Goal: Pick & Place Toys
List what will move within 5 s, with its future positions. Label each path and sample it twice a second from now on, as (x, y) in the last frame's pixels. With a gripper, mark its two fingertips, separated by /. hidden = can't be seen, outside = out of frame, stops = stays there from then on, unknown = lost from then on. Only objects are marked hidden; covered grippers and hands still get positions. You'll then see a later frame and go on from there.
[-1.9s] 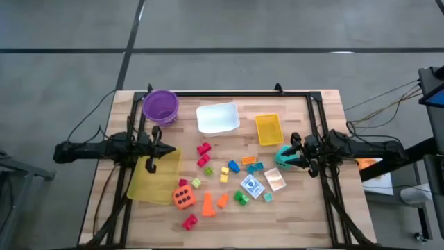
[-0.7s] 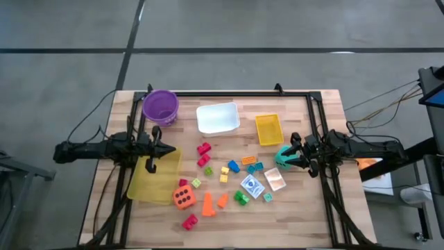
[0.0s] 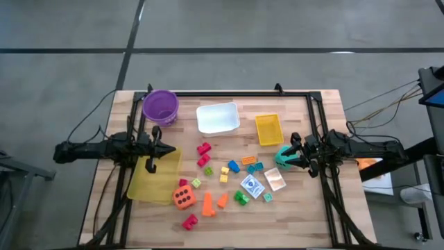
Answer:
robot's left gripper: (176, 150)/(176, 150) (176, 150)/(176, 150) (174, 147)/(174, 147) (176, 149)/(176, 149) (178, 148)/(178, 148) (180, 134)/(180, 134) (178, 129)/(178, 131) (177, 129)/(178, 134) stops
robot's right gripper: (284, 162)/(281, 156) (288, 155)/(284, 148) (289, 155)/(285, 148) (294, 157)/(289, 150) (296, 156)/(291, 148) (280, 146)/(279, 138) (267, 146)/(267, 138) (259, 151)/(258, 143) (247, 159)/(245, 150) (247, 161)/(243, 149) (248, 165)/(244, 154)

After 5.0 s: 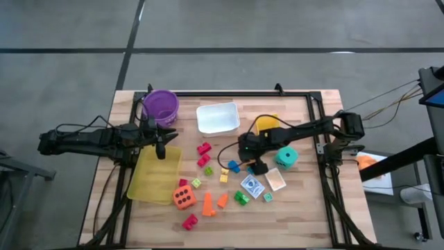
orange toy brick: (249, 160) (249, 160) (247, 158) (246, 157) (242, 145) (237, 130) (230, 121) (222, 119) (217, 118) (216, 118) (213, 119)
robot's left gripper: (176, 130)/(178, 134) (176, 130)/(178, 134) (176, 130)/(178, 134) (176, 130)/(178, 134) (176, 129)/(178, 134) (182, 123)/(185, 127) (196, 120)/(201, 122) (208, 119)/(214, 122) (212, 119)/(218, 122) stops
robot's right gripper: (248, 165)/(244, 154) (250, 165)/(247, 154) (250, 162)/(248, 157) (248, 160)/(246, 155) (245, 141)/(245, 136) (241, 130)/(241, 125) (229, 122)/(229, 117) (221, 122)/(221, 117) (218, 121)/(218, 116) (216, 122)/(216, 117) (216, 126)/(216, 116)

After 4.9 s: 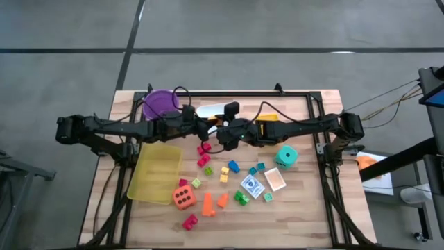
orange toy brick: (215, 119) (203, 120) (177, 128) (170, 146) hidden hidden hidden hidden hidden (170, 159) (170, 159)
robot's left gripper: (215, 120)/(217, 121) (202, 119)/(203, 121) (175, 127)/(178, 129) (167, 146)/(169, 149) (166, 154)/(168, 157) (170, 156)/(172, 159) (170, 156)/(172, 159) (170, 156)/(172, 160) (165, 152)/(170, 160) (170, 142)/(179, 151) (192, 134)/(197, 145)
robot's right gripper: (216, 125)/(216, 116) (220, 126)/(220, 114) (237, 133)/(239, 120) (243, 136)/(246, 124) (243, 136)/(246, 124) (243, 136)/(246, 125) (243, 137)/(247, 125) (243, 137)/(247, 125) (243, 137)/(247, 125) (245, 147)/(248, 136) (261, 162)/(260, 151)

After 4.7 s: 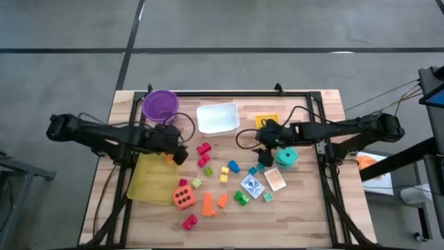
small teal block: (261, 166) (261, 166) (261, 166) hidden hidden hidden hidden hidden (231, 129) (225, 126) (222, 127)
robot's left gripper: (180, 137)/(188, 147) (193, 133)/(197, 145) (193, 133)/(197, 144) (193, 132)/(197, 144) (193, 132)/(197, 144) (193, 132)/(197, 144) (193, 132)/(197, 144) (200, 126)/(206, 133) (213, 122)/(219, 128) (218, 122)/(226, 128) (220, 125)/(226, 129)
robot's right gripper: (252, 151)/(255, 140) (264, 164)/(263, 153) (263, 171)/(261, 160) (263, 173)/(260, 162) (263, 171)/(260, 161) (261, 170)/(260, 163) (260, 168)/(259, 163) (242, 141)/(243, 136) (230, 131)/(231, 126) (224, 128)/(225, 123) (222, 130)/(223, 125)

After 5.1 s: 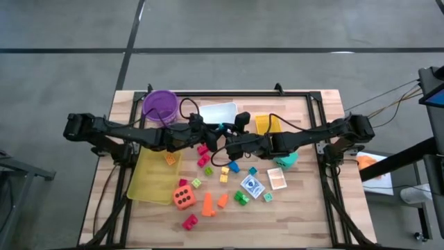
small teal block: (221, 127) (221, 127) (220, 127) (213, 126) (193, 137) (173, 149) hidden hidden hidden hidden hidden
robot's left gripper: (221, 126)/(226, 130) (223, 127)/(226, 130) (224, 128)/(226, 130) (212, 125)/(214, 127) (190, 129)/(192, 132) (172, 147)/(173, 150) (160, 153)/(162, 156) (162, 164)/(164, 166) stops
robot's right gripper: (222, 130)/(223, 125) (222, 131)/(222, 125) (220, 135)/(222, 123) (221, 136)/(223, 124) (231, 144)/(234, 131) (245, 148)/(248, 134) (246, 148)/(249, 135) (246, 148)/(249, 135) (246, 148)/(249, 135) (247, 150)/(250, 137) (247, 151)/(250, 139)

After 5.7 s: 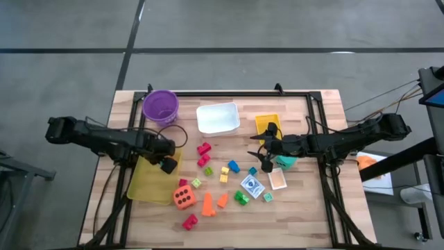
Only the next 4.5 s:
robot's left gripper: (160, 162)/(168, 168) (166, 147)/(176, 154) (190, 135)/(197, 146) stops
robot's right gripper: (247, 152)/(250, 139) (253, 163)/(254, 151) (260, 170)/(261, 158) (265, 180)/(266, 168) (257, 184)/(263, 173) (254, 194)/(258, 182) (252, 195)/(257, 183) stops

